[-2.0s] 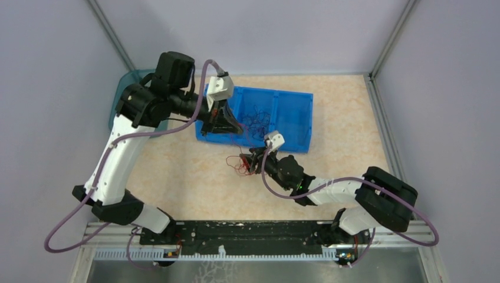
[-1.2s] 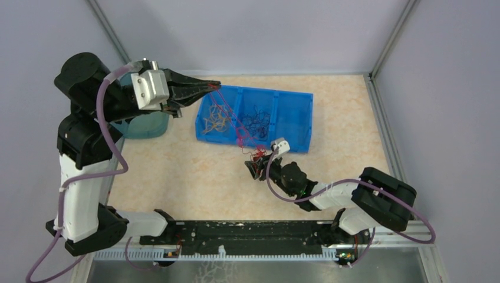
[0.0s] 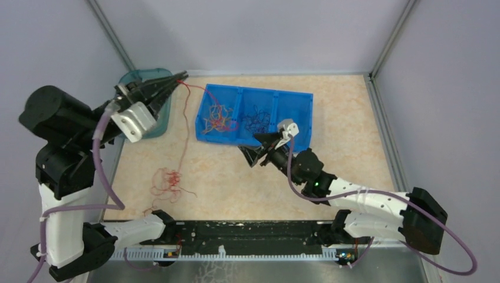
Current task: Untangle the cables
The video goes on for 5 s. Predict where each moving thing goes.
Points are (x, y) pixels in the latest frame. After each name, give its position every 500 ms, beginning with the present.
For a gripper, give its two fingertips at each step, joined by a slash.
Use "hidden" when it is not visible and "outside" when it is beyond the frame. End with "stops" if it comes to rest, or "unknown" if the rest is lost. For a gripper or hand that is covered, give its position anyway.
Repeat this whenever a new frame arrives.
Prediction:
long red cable: (186, 141) (238, 139) (211, 156) (223, 149) (225, 149) (221, 147) (217, 144) (214, 141) (210, 128) (205, 112) (158, 77)
medium red cable: (170, 184) (264, 164) (206, 196) (231, 179) (237, 181) (225, 175) (219, 177) (213, 175) (214, 167) (218, 158) (203, 156)
short red cable: (166, 192) (266, 169) (202, 212) (235, 193) (241, 195) (233, 183) (227, 186) (227, 193) (221, 177) (227, 167) (232, 174)
robot's left gripper: (188, 72)/(188, 72) (206, 100)/(206, 100) (208, 102)/(208, 102) (208, 102)/(208, 102) (209, 102)/(209, 102) (209, 96)/(209, 96) (207, 95)/(207, 95) (206, 87)/(206, 87) (197, 69)/(197, 69) (182, 46)/(182, 46) outside
robot's right gripper: (239, 144)/(253, 134) (229, 134)/(237, 122) (230, 139)/(238, 128) (227, 162)/(230, 149) (220, 160)/(222, 153) (217, 164)/(218, 160) (215, 163)/(216, 160) (214, 166)/(215, 164) (214, 167)/(216, 165) (215, 162)/(218, 159) (230, 176)/(234, 172)

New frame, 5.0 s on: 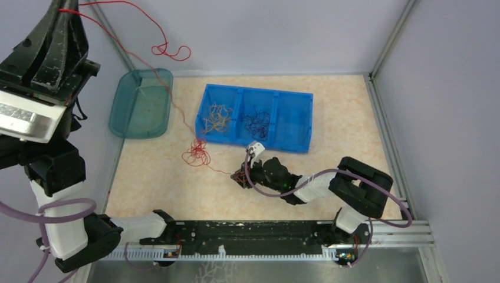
long red cable: (154, 74) (170, 113) (195, 106) (195, 108) (195, 105) (195, 96) (152, 89) (117, 95) (105, 101) (122, 127) (88, 165)
medium red cable: (202, 156) (181, 204) (227, 167) (209, 173) (209, 174) (206, 174) (210, 172) (208, 171) (219, 160) (267, 157) (282, 169)
short red cable: (233, 175) (182, 228) (228, 178) (196, 191) (198, 193) (204, 183) (217, 178) (234, 182) (248, 166) (287, 152) (308, 157)
robot's left gripper: outside (138, 19)/(138, 19) (157, 30)/(157, 30) (162, 31)/(162, 31) (163, 30)/(163, 30) (166, 18)/(166, 18) outside outside outside stops
robot's right gripper: (231, 176)/(235, 172) (219, 155)/(229, 142) (209, 165)/(212, 151) (206, 159)/(208, 154) (207, 165)/(209, 160) (199, 174)/(202, 169) (211, 179)/(215, 174) (224, 180)/(226, 179) (240, 162)/(242, 161) (296, 149)/(296, 149) (314, 163)/(316, 164)

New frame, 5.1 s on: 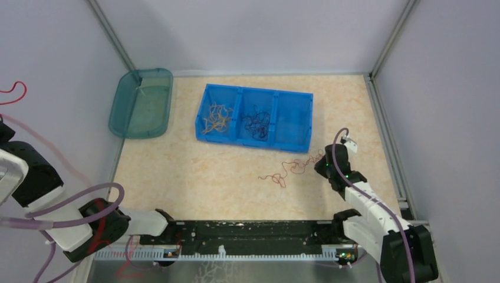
long red cable: (72, 176) (125, 137) (220, 85) (216, 105) (224, 108) (242, 98) (267, 95) (289, 101) (294, 113) (293, 118) (288, 117)
medium red cable: (281, 174) (260, 181) (244, 186) stops
short red cable: (312, 160) (286, 172) (261, 178) stops
robot's left gripper: outside outside (186, 11)/(186, 11) (200, 11)/(200, 11) (207, 12)/(207, 12) (206, 13)/(206, 13) (240, 64)/(240, 64) (284, 83)/(284, 83) (292, 86)/(292, 86) (290, 82)/(290, 82) (271, 54)/(271, 54)
robot's right gripper: (317, 164)/(319, 165) (291, 168)/(293, 168) (264, 156)/(273, 151) (258, 146)/(269, 139) (230, 141)/(233, 127) (235, 123)/(235, 123) (285, 74)/(285, 74) (306, 59)/(307, 59) (296, 78)/(303, 78) (298, 94)/(310, 96) (307, 97)/(318, 100)

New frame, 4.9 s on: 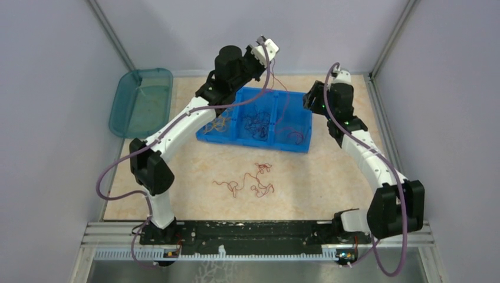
long red cable: (287, 117) (291, 121) (292, 127) (292, 130) stops
medium red cable: (244, 186) (244, 186) (244, 186) (244, 186) (244, 186) (244, 186) (244, 186) (242, 188) (241, 183) (242, 171) (248, 169)
robot's left gripper: (269, 57)/(269, 57) (293, 63)/(293, 63) (289, 82)/(289, 82) (291, 88)/(295, 95) (287, 89)/(293, 109) (234, 113)/(238, 135) (233, 180)/(226, 199) (239, 187)/(234, 196) (238, 187)/(238, 187) (246, 167)/(246, 167) (249, 158)/(249, 158)
robot's right gripper: (304, 97)/(315, 100) (326, 96)/(333, 99) (325, 99)/(330, 101) (325, 99)/(330, 102) (318, 102)/(322, 104) (270, 140)/(277, 139) (272, 144)/(281, 142) (285, 138)/(293, 138) (283, 137)/(291, 137) (268, 144)/(275, 137) (258, 163)/(262, 148)

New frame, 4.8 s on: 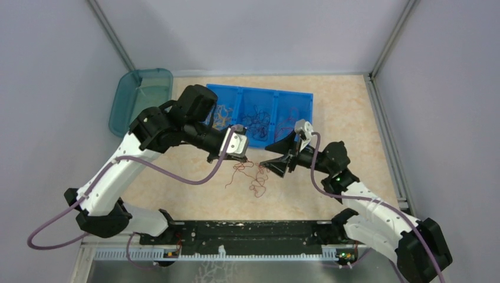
medium red cable: (246, 174) (253, 160) (270, 146) (290, 127) (293, 125) (292, 130) stops
short red cable: (261, 178) (261, 178) (261, 178) (261, 178) (261, 178) (261, 178) (261, 178) (261, 178) (258, 171) (254, 159) (260, 137)
robot's left gripper: (247, 161)/(247, 161) (257, 152)/(257, 152) (275, 135)/(275, 135) (294, 113)/(294, 113) (301, 108)/(301, 108) (295, 100)/(295, 120) (251, 75)/(256, 102) (212, 98)/(222, 119) (202, 96)/(215, 115) (201, 95)/(215, 114) (205, 101)/(217, 120)
robot's right gripper: (260, 161)/(265, 147) (257, 149)/(263, 137) (300, 116)/(315, 118) (323, 119)/(338, 125) (327, 121)/(341, 128) (326, 123)/(340, 129) (266, 150)/(277, 144) (256, 164)/(266, 155) (261, 167)/(263, 165) (256, 148)/(256, 148) (269, 114)/(269, 114)

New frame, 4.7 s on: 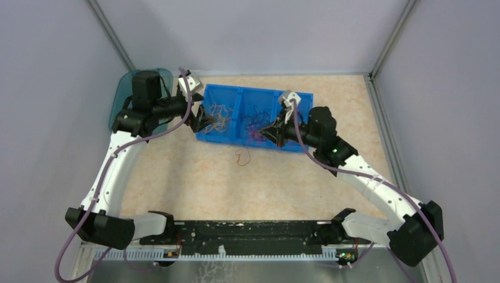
short red cable: (250, 145) (268, 130) (287, 116) (294, 110) (294, 112) (294, 114) (294, 116) (295, 118) stops
robot's left gripper: (204, 99)/(216, 118) (200, 97)/(214, 114) (184, 82)/(202, 96) (176, 81)/(196, 93) (178, 93)/(197, 103) (181, 99)/(199, 108) (175, 101)/(193, 109) (180, 126)/(197, 131) (178, 128)/(196, 133) (177, 132)/(195, 135) (177, 139)/(196, 142)
robot's right gripper: (258, 130)/(258, 130) (285, 103)/(285, 103) (304, 88)/(305, 88) (311, 90)/(311, 90) (314, 86)/(315, 86) (307, 89)/(308, 89) (291, 98)/(313, 101) (323, 132)/(346, 139) (331, 145)/(353, 154) (333, 134)/(355, 142) (329, 136)/(352, 142)

